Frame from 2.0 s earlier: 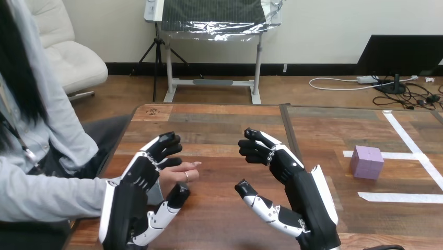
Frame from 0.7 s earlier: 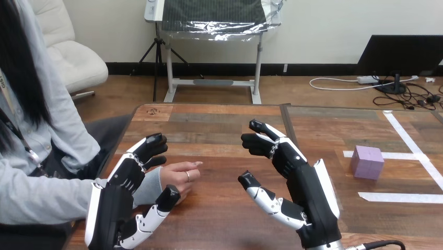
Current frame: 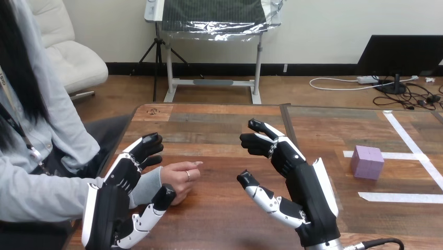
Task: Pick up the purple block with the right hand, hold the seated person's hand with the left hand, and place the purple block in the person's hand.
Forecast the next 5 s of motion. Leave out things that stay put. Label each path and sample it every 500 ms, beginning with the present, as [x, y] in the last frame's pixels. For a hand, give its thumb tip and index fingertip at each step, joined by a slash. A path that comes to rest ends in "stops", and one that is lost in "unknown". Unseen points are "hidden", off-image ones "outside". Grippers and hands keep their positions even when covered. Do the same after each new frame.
left robot hand: [169, 187]/[156, 135] [170, 187]/[158, 135] [173, 186]/[161, 134] [176, 185]/[165, 133] [180, 184]/[169, 131] [177, 184]/[167, 131] [173, 183]/[164, 131] [172, 185]/[164, 132] [172, 186]/[165, 133] [173, 187]/[167, 135] [171, 190]/[167, 137]
right robot hand: [240, 175]/[250, 123] [239, 176]/[249, 122] [247, 164]/[261, 111] [265, 143]/[284, 91] [282, 121]/[307, 71] [298, 103]/[330, 56] [314, 85]/[353, 42] [321, 82]/[360, 45] [328, 89]/[366, 61] [330, 97]/[366, 71] [332, 106]/[366, 83]

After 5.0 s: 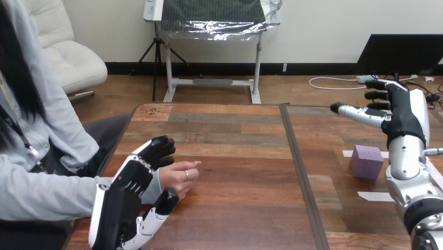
purple block: [367, 162] [367, 162] [367, 163] [369, 165] [372, 172] stops
left robot hand: [171, 190]/[166, 137] [166, 193]/[161, 141] [164, 193]/[159, 141] [164, 193]/[161, 140] [162, 198]/[161, 145] [160, 201]/[158, 147] [158, 204]/[155, 148] [157, 206]/[155, 149] [160, 207]/[159, 150] [162, 207]/[165, 150] [165, 205]/[168, 150]
right robot hand: [332, 107]/[366, 84] [333, 122]/[366, 98] [332, 135]/[364, 113] [335, 142]/[368, 120] [338, 147]/[370, 124] [338, 149]/[369, 126] [338, 150]/[368, 128] stops

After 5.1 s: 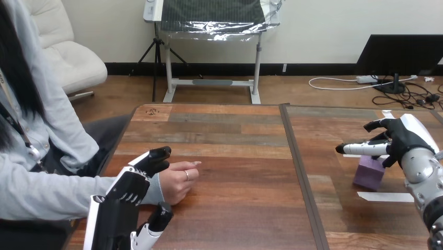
left robot hand: [165, 205]/[169, 150] [163, 205]/[170, 151] [162, 204]/[173, 152] [162, 203]/[175, 153] [159, 203]/[173, 155] [158, 204]/[171, 156] [159, 203]/[172, 157] [161, 202]/[175, 156] [160, 202]/[174, 155] [157, 200]/[171, 155] [158, 199]/[171, 154]
right robot hand: [337, 148]/[365, 128] [338, 144]/[363, 130] [340, 141]/[363, 130] [347, 137]/[366, 128] [354, 129]/[371, 119] [356, 112]/[372, 97] [355, 89]/[370, 68] [359, 82]/[381, 56] [365, 89]/[391, 65] [360, 104]/[389, 82] [347, 117]/[376, 95]

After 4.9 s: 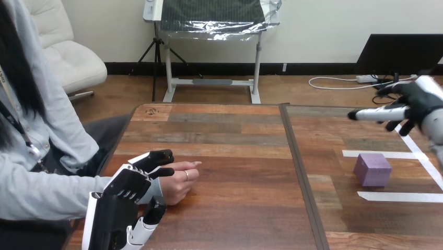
left robot hand: [158, 199]/[171, 154] [158, 199]/[172, 155] [160, 201]/[173, 155] [161, 202]/[174, 156] [162, 204]/[174, 157] [163, 207]/[175, 158] stops
right robot hand: [349, 115]/[377, 93] [341, 124]/[370, 102] [342, 136]/[371, 116] [344, 153]/[372, 135] [345, 163]/[372, 148] [345, 167]/[373, 153] [346, 170]/[374, 156] [347, 173]/[374, 157] [350, 180]/[374, 157] [355, 186]/[374, 158] [352, 186]/[371, 161]

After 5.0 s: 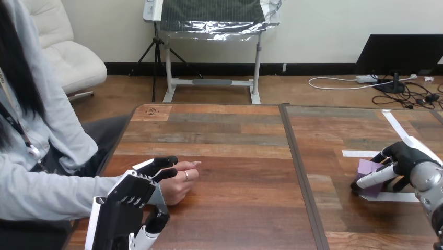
purple block: [370, 178] [366, 179] [366, 176] [365, 169] [364, 160] [361, 152] [352, 137] [335, 123] [322, 116] [311, 110] [306, 109]
left robot hand: [163, 210]/[176, 160] [163, 210]/[176, 160] [162, 210]/[176, 160] [161, 209]/[175, 160] [161, 205]/[174, 159] [173, 204]/[175, 155] [187, 205]/[170, 147] [199, 201]/[162, 132] [197, 202]/[156, 126] [191, 203]/[151, 123] [183, 205]/[150, 124]
right robot hand: [352, 186]/[371, 161] [350, 183]/[370, 160] [349, 177]/[370, 157] [348, 169]/[370, 149] [347, 160]/[370, 141] [345, 153]/[369, 133] [335, 139]/[360, 119] [319, 124]/[342, 104] [306, 116]/[327, 96] [296, 110]/[314, 89] [290, 110]/[307, 88]

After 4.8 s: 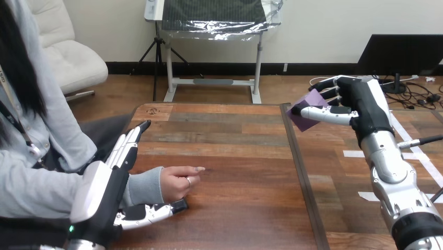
purple block: [308, 110] [302, 108] [297, 109] [294, 109] [291, 113] [288, 119] [287, 126] [287, 133] [287, 136] stops
left robot hand: [186, 204]/[149, 122] [179, 206]/[152, 126] [167, 212]/[155, 141] [157, 217]/[156, 155] [151, 212]/[156, 161] [145, 206]/[153, 162] [140, 202]/[147, 166] [137, 201]/[142, 169] [136, 200]/[139, 170] stops
right robot hand: [292, 110]/[309, 88] [288, 109]/[305, 87] [284, 110]/[299, 87] [282, 110]/[296, 87] [279, 114]/[292, 90] [276, 120]/[289, 96] [276, 127]/[287, 104] [277, 134]/[288, 109] [277, 137]/[288, 112] [276, 137]/[286, 112] [274, 137]/[284, 112]
person's hand with ring: [205, 169]/[198, 180] [206, 169]/[199, 180] [207, 170]/[200, 180] [208, 171]/[200, 181] [210, 173]/[201, 182] [211, 175]/[202, 183] [211, 176]/[202, 184] [211, 175]/[201, 183] [210, 175]/[201, 183] [209, 174]/[201, 183] [209, 170]/[208, 185]

